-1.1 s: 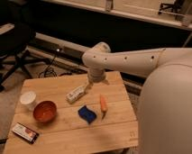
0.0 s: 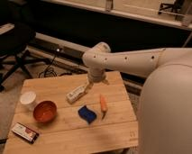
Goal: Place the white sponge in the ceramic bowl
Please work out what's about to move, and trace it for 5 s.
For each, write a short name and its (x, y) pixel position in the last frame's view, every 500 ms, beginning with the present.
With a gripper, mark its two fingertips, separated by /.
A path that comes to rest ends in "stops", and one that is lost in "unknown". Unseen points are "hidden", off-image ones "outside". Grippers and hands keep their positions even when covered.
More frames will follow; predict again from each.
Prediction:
robot's right gripper: (84, 90)/(104, 84) (85, 90)/(104, 84) (85, 90)/(104, 84) (85, 90)/(104, 84) (85, 90)/(104, 84) (76, 102)/(95, 94) (75, 115)/(92, 104) (73, 124)/(88, 110) (72, 123)/(87, 109) (72, 123)/(87, 109) (75, 118)/(89, 107)

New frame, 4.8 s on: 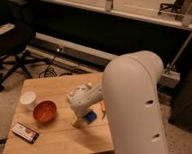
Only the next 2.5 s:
blue sponge: (87, 114) (88, 115) (86, 119) (69, 103) (45, 103) (32, 107)
robot's right gripper: (73, 122)/(88, 109) (78, 114)/(87, 107) (78, 116)/(79, 115) (63, 101)/(64, 100) (38, 101)/(39, 100) (17, 108)/(27, 100)

